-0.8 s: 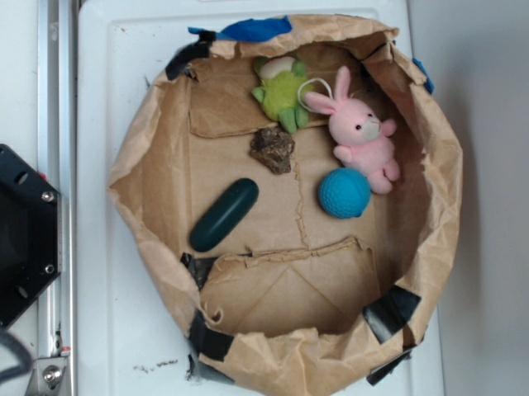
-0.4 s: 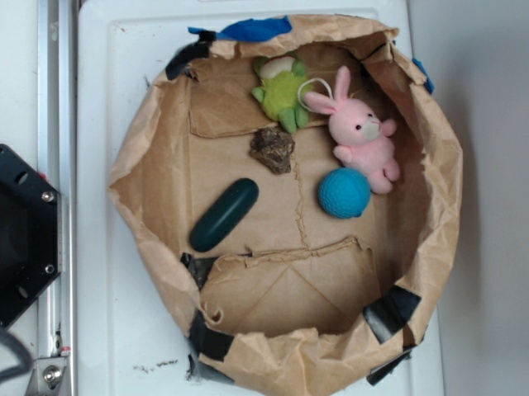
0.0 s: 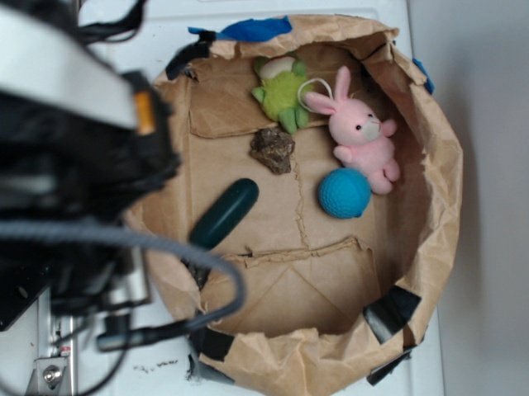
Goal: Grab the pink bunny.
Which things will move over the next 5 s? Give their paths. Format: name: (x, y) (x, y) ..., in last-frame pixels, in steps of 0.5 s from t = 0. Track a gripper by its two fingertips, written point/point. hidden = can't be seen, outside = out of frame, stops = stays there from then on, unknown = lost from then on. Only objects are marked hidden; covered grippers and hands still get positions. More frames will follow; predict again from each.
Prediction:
pink plush bunny: (360, 137) (360, 137) (360, 137) (360, 137) (360, 137) (360, 137) (360, 137) (363, 135) (366, 132) (366, 128) (362, 125)
robot's right gripper: (118, 155)/(127, 283) (166, 180)/(222, 276) (167, 181)/(224, 276) (186, 194)/(258, 260) (235, 191)/(299, 244) (289, 178)/(354, 228) (307, 167)/(374, 216) (326, 151)/(391, 199) (337, 157)/(394, 205) (345, 155)/(400, 203) (335, 143)/(395, 184)

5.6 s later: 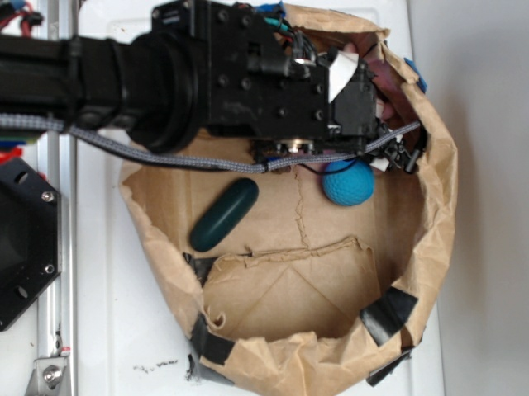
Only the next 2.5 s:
pink plush bunny: (357, 120) (360, 120) (362, 120) (359, 123) (331, 139) (303, 154)
blue dimpled ball: (348, 181) (357, 184) (366, 187) (374, 185) (377, 168) (380, 151)
robot's right gripper: (316, 125)/(381, 157) (319, 122)/(383, 153) (347, 130)/(403, 170) (371, 132)/(408, 162) (361, 129)/(396, 157) (288, 161)/(323, 202)

